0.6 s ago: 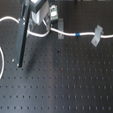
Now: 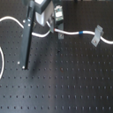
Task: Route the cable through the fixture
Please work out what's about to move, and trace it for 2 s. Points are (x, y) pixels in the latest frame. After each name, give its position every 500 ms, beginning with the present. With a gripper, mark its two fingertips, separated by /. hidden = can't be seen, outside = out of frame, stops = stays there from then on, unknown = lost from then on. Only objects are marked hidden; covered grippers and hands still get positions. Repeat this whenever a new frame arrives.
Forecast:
white cable: (49, 29) (51, 28) (52, 24) (52, 24) (51, 25)
robot gripper: (53, 33)/(54, 30) (58, 31)/(59, 28) (60, 20)/(61, 17) (58, 17)/(60, 14) (55, 19)/(57, 16)

